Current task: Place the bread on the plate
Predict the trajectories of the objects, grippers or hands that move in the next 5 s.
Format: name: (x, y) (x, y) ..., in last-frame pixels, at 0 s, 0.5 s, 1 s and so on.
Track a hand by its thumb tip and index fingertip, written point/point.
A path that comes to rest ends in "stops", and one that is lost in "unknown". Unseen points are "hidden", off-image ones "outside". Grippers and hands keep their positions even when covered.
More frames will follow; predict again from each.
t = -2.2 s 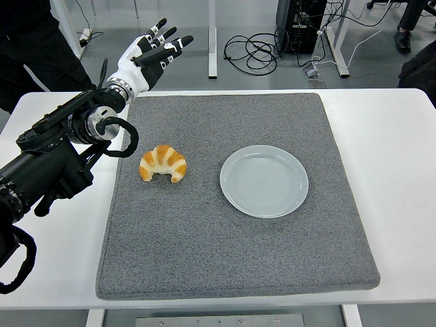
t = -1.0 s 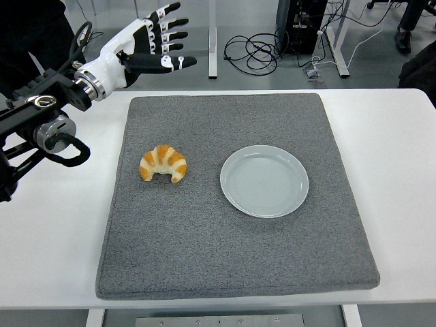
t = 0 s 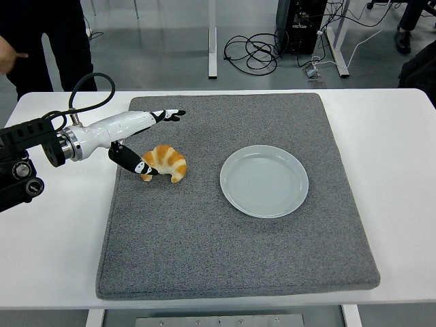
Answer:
croissant: (163, 163) (163, 163) (163, 163) (163, 163) (163, 163) (164, 161) (166, 159) (167, 148) (168, 84) (168, 55) (186, 51)
white and black robot hand: (157, 172)/(185, 112) (152, 177)/(178, 121) (152, 176)/(178, 121) (159, 179)/(182, 124) (167, 177)/(189, 124) (172, 175)/(189, 135) (173, 172)/(187, 147) (174, 160)/(186, 141) (175, 97)/(189, 77) (176, 69)/(190, 46) (193, 65)/(208, 42)

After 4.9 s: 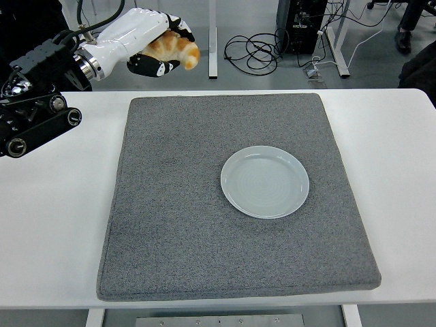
croissant: (172, 49) (253, 61) (286, 98) (285, 119) (267, 172) (264, 189) (261, 186) stops
white and black robot hand: (179, 63)/(193, 40) (259, 74)/(279, 53) (289, 110)/(310, 92) (286, 130)/(308, 115) (268, 180)/(288, 168) (265, 199)/(286, 185) (263, 199)/(292, 174) (280, 185)/(332, 135) (302, 148)/(359, 87) (273, 94)/(301, 20) (231, 62)/(221, 2)

